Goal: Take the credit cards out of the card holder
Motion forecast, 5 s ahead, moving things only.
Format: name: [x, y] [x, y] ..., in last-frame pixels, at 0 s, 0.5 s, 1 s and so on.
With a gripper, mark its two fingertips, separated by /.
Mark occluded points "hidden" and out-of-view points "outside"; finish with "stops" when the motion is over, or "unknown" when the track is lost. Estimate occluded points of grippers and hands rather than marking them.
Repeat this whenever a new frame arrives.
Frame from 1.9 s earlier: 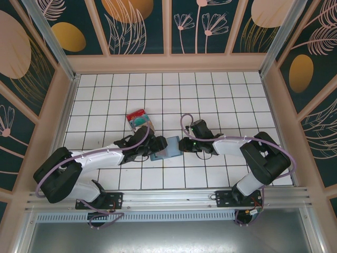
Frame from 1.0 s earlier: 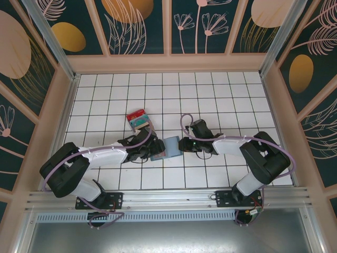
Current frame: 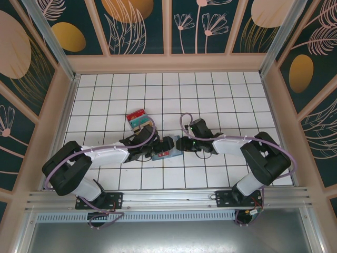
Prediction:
red credit card: [163, 149] [161, 149] [160, 149] [161, 149] [161, 148] [165, 147] [166, 147] [173, 140] [176, 133] [170, 132] [170, 131]
robot's left gripper: [157, 150]/[172, 144] [157, 147]/[166, 144] [155, 151]/[157, 150] [155, 152]/[157, 152] [155, 152]/[157, 152] [155, 152]/[156, 152] [155, 152]/[156, 152] [154, 152]/[156, 152] [155, 140]/[160, 136] [160, 134]/[162, 132] [163, 134]/[164, 132]
robot's right gripper: [178, 146]/[183, 146] [175, 138]/[180, 139] [168, 146]/[171, 146] [165, 149]/[168, 149] [165, 149]/[166, 149] [172, 148]/[172, 148] [171, 147]/[171, 147] [180, 141]/[180, 141] [180, 133]/[180, 133] [176, 132]/[176, 132] [175, 132]/[175, 132]

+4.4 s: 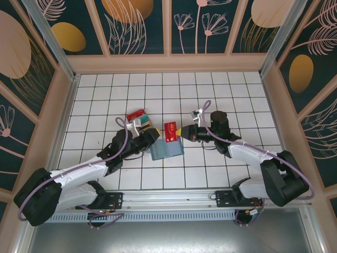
red credit card: [171, 132] [170, 131] [169, 130] hidden hidden hidden hidden hidden hidden [136, 116] [136, 115]
robot's left gripper: [158, 134]/[161, 132] [163, 134]/[164, 132] [164, 132]/[164, 131] [155, 119]/[156, 119] [140, 115]/[140, 115] [133, 113]/[133, 114] [138, 115]/[138, 115] [135, 108]/[138, 113] [129, 94]/[143, 107] [132, 105]/[142, 107] [142, 136]/[150, 133]
robot's right gripper: [177, 132]/[177, 132] [175, 132]/[175, 132] [174, 132]/[175, 133] [174, 131]/[180, 134] [176, 128]/[183, 131] [177, 127]/[184, 129] [178, 126]/[185, 129] [178, 125]/[186, 129] [179, 125]/[187, 129] [184, 132]/[185, 132] [181, 143]/[181, 143]

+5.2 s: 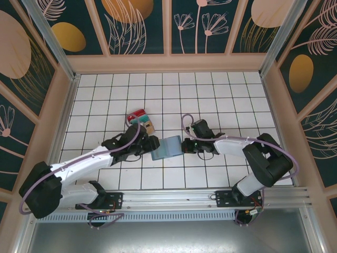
robot's left gripper: [150, 145]/[157, 142] [155, 152]/[163, 148] [153, 153]/[161, 150] [155, 153]/[163, 150] [154, 150]/[163, 147] [152, 154]/[161, 150] [157, 152]/[167, 149] [158, 150]/[173, 145] [154, 146]/[165, 143] [152, 150]/[155, 149] [151, 153]/[153, 152]
robot's right gripper: [182, 148]/[182, 148] [182, 148]/[182, 148] [181, 148]/[181, 148] [181, 148]/[181, 148] [181, 148]/[181, 148] [180, 148]/[180, 148] [180, 148]/[180, 148] [180, 147]/[180, 147] [177, 141]/[179, 142] [165, 144]/[167, 144] [162, 146]/[165, 146]

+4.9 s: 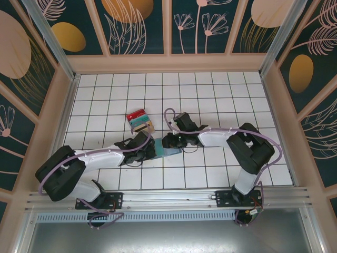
teal credit card: [157, 148] [159, 147] [161, 147] [161, 146] [162, 146] [163, 145] [165, 144] [168, 142] [174, 136] [176, 129] [169, 124]
robot's left gripper: [151, 153]/[153, 152] [153, 152]/[155, 152] [154, 152]/[155, 152] [154, 152]/[155, 152] [154, 152]/[155, 152] [155, 152]/[155, 152] [155, 152]/[156, 152] [155, 152]/[156, 152] [154, 152]/[157, 151] [149, 136]/[157, 131] [153, 130]/[156, 126]
robot's right gripper: [163, 145]/[165, 145] [163, 147]/[165, 147] [164, 146]/[166, 147] [164, 147]/[166, 147] [164, 147]/[165, 147] [167, 146]/[167, 146] [170, 143]/[172, 144] [170, 145]/[170, 145] [177, 137]/[178, 137] [182, 130]/[182, 130] [174, 124]/[174, 124]

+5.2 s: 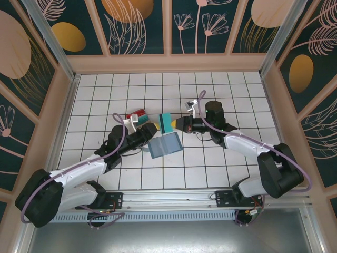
teal credit card: [165, 123] [163, 125] [162, 123] [160, 118] hidden hidden hidden hidden [140, 122] stops
robot's left gripper: [156, 130]/[159, 127] [158, 129]/[160, 126] [160, 125]/[160, 125] [155, 119]/[155, 119] [141, 117]/[141, 117] [138, 120]/[138, 120] [139, 123]/[139, 124] [133, 116]/[138, 122] [125, 104]/[140, 113] [107, 112]/[127, 107] [87, 128]/[105, 117]
robot's right gripper: [171, 125]/[171, 125] [167, 127]/[167, 127] [165, 127]/[169, 130] [171, 122]/[178, 125] [178, 123]/[185, 126] [179, 123]/[186, 125] [179, 123]/[186, 126] [180, 122]/[187, 126] [180, 122]/[187, 126] [188, 114]/[199, 118] [211, 110]/[228, 114]

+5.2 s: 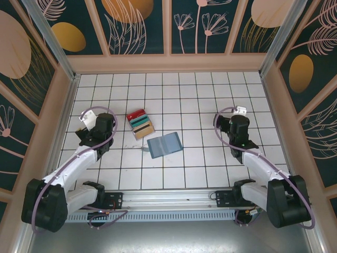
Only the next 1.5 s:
robot's left gripper: [81, 128]/[99, 117] [79, 125]/[96, 117] [84, 120]/[102, 114] [87, 118]/[106, 113]
robot's right gripper: [220, 115]/[238, 118] [230, 115]/[247, 120] [228, 115]/[246, 118] [227, 113]/[245, 116]

